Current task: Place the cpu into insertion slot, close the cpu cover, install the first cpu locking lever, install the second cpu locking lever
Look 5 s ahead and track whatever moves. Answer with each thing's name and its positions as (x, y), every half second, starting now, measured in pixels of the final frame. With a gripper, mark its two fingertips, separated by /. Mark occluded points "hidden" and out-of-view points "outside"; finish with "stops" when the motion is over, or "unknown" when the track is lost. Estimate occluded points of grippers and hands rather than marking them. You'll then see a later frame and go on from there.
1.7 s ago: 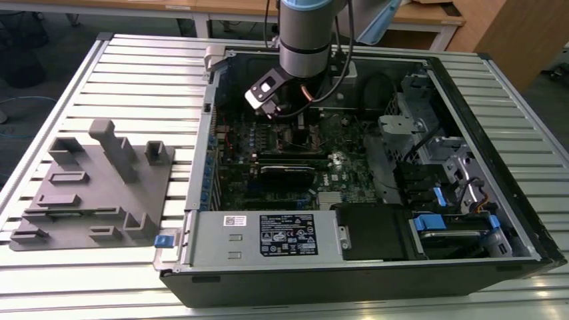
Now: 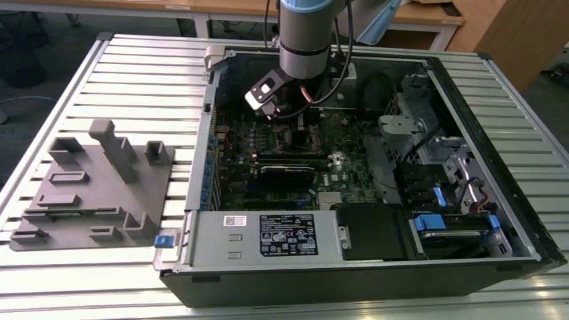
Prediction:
gripper: (297, 154)/(296, 138) (297, 156)/(296, 136) (297, 155)/(296, 135) (298, 152)/(297, 132) (298, 151)/(297, 131) (298, 151)/(297, 131) (298, 148)/(297, 135) (298, 145)/(297, 139) stops

